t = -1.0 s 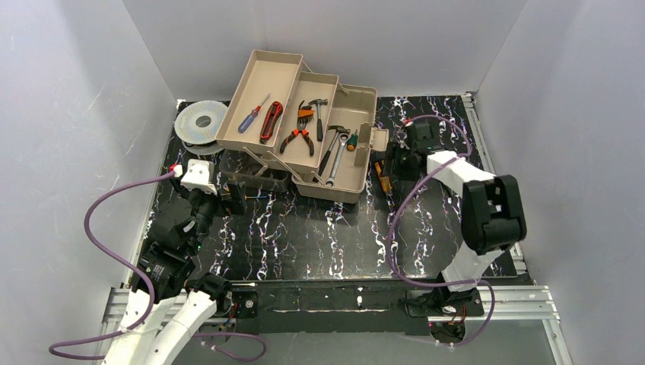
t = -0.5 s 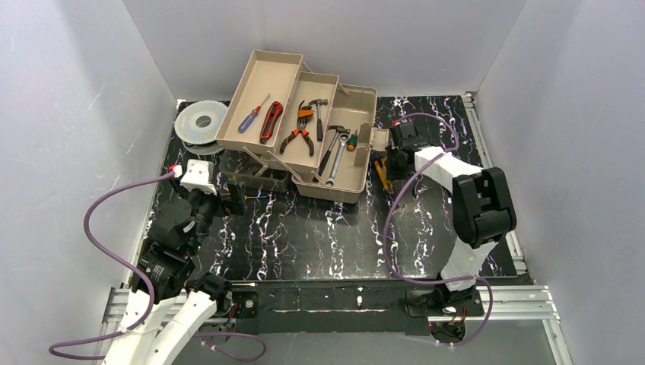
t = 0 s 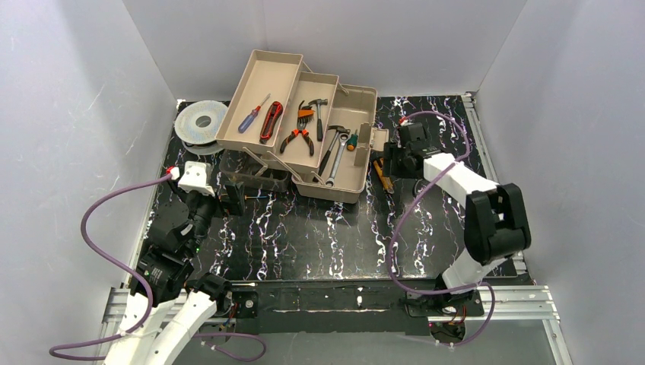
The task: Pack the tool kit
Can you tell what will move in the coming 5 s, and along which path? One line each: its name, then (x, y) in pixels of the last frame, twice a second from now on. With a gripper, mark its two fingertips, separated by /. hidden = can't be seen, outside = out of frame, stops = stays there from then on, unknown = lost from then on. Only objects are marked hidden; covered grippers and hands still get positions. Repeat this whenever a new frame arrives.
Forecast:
orange utility knife: (383, 176) (389, 184) (383, 173) (344, 152) (340, 155) (339, 159) (351, 161) (360, 164) stops
beige cantilever toolbox: (300, 129) (300, 129) (300, 129) (300, 129) (300, 129) (300, 129) (308, 133) (316, 136) stops
robot's right gripper: (383, 174)/(404, 175) (387, 181)/(394, 181) (395, 159)/(402, 160) (333, 143)/(352, 142) (365, 151)/(389, 152) (356, 171)/(372, 173) (384, 174)/(385, 174) (409, 156)/(427, 164) (424, 177)/(443, 187) (414, 181)/(430, 187) (419, 186)/(420, 186)

